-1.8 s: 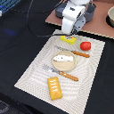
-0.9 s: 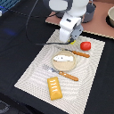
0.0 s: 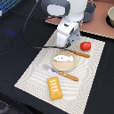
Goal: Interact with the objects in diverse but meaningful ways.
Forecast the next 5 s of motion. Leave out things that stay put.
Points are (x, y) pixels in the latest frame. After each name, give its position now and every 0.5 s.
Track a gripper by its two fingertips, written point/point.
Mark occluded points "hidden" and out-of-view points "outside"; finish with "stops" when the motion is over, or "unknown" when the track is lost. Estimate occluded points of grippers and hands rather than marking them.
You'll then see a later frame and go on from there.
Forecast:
yellow butter box: hidden hidden (69, 29) (64, 28) (58, 34) (51, 40) (47, 45) (46, 49) (45, 53) (45, 55) (45, 55)
gripper: (65, 42)/(69, 38) (67, 40)/(70, 37) (68, 29)/(71, 26) (63, 28)/(66, 24) (56, 32)/(60, 28) (49, 39)/(54, 36) (43, 48)/(48, 44) (42, 54)/(47, 50) (38, 57)/(49, 49) (38, 52)/(50, 44) (36, 42)/(51, 34)

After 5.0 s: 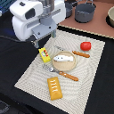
gripper: (36, 42)/(51, 34) (36, 47)/(52, 37) (37, 59)/(55, 49) (38, 74)/(56, 63) (36, 79)/(53, 71) (36, 82)/(54, 76) (43, 83)/(61, 81) (49, 84)/(66, 84) (49, 84)/(67, 84) (49, 84)/(62, 84) (50, 84)/(60, 84)

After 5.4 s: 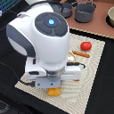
toy bread loaf: (54, 85) (47, 80) (41, 76) (34, 72) (28, 72) (25, 72) stops
gripper: (48, 81)/(58, 81) (42, 73)/(53, 73) (34, 69)/(45, 69) (28, 68)/(38, 68) (21, 67)/(31, 68) (14, 67)/(30, 68) (14, 65)/(32, 66) (18, 51)/(38, 49) (28, 46)/(46, 42) (34, 48)/(50, 43) (35, 51)/(50, 46)

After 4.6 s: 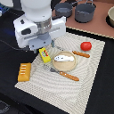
yellow butter box: (45, 55) (44, 55) (43, 56) (42, 56) (46, 50) (50, 45) (52, 49) (52, 63) (49, 75) (48, 80) (49, 82)
gripper: (35, 48)/(50, 43) (35, 51)/(50, 46) (36, 55)/(49, 51) (37, 56)/(43, 54) (41, 52)/(47, 50) (44, 45)/(51, 42) (46, 47)/(54, 45) (47, 60)/(55, 58) (44, 75)/(52, 73) (43, 78)/(51, 76) (44, 80)/(52, 78)

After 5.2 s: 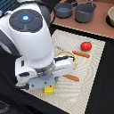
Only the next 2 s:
gripper: (42, 80)/(53, 78) (39, 81)/(57, 77) (42, 67)/(63, 61) (55, 44)/(74, 36) (61, 29)/(75, 21)

